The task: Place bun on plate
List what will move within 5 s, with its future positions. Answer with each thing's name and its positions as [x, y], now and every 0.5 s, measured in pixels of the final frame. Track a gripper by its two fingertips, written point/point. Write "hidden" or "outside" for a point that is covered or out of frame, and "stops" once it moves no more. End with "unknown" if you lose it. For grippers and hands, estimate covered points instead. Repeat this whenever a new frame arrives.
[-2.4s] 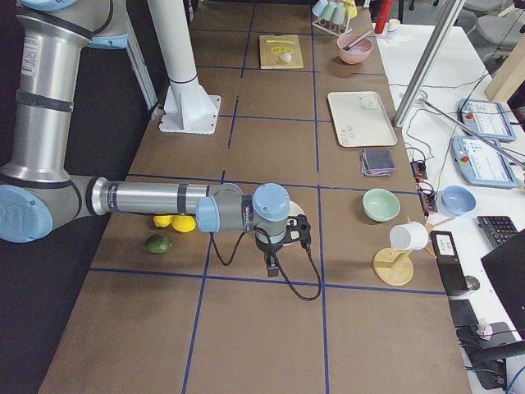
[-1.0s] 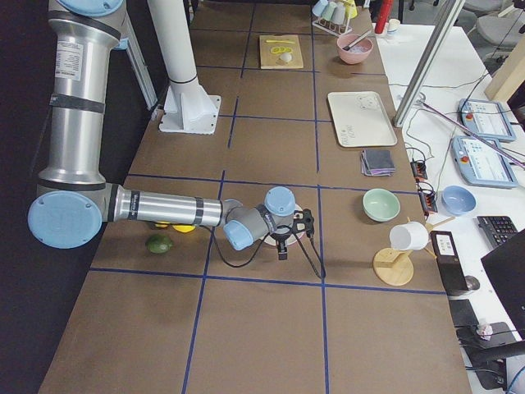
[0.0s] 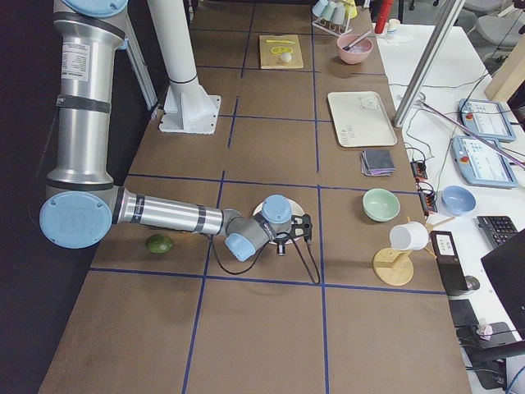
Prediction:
cream round plate: [280, 222] [284, 183] [288, 144] [289, 121] [288, 117] [286, 115] stops
robot's left gripper: outside/[288, 0] outside/[288, 0] outside/[288, 0] outside/[288, 1] outside/[288, 1] outside/[288, 1] outside/[288, 1] outside/[289, 0] outside outside/[301, 1] [305, 13]/[300, 20]
robot's right gripper: [282, 243]/[282, 246] [290, 215]/[290, 216] [298, 164]/[298, 165] [293, 135]/[293, 135] [287, 126]/[287, 127] [286, 125]/[287, 131] [292, 127]/[294, 143] [295, 171]/[304, 189] [278, 230]/[289, 255] [261, 249]/[267, 277] [262, 247]/[267, 276]

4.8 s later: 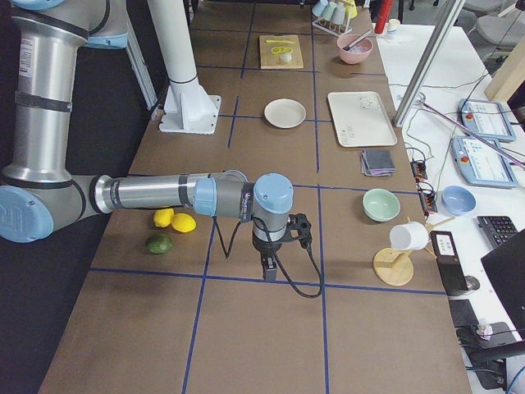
white bun: [285, 57] [285, 57] [285, 57] [286, 58] [289, 59] [292, 61] [286, 89] [281, 113] stops
robot's left gripper: [308, 2]/[302, 9] [299, 31]/[294, 37] [292, 49]/[284, 55] [288, 55]/[280, 60] [285, 58]/[282, 61] [290, 62]/[288, 64] [287, 87]/[286, 89] [281, 113]/[281, 117] [279, 115]/[278, 121] [287, 105]/[285, 116] [293, 83]/[290, 91]

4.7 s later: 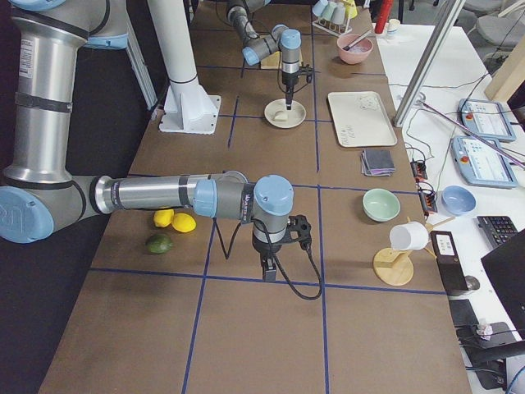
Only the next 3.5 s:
robot's left gripper: [290, 100]/[288, 110] [297, 72]/[292, 80] [303, 35]/[298, 42] [299, 6]/[296, 12] outside outside outside outside

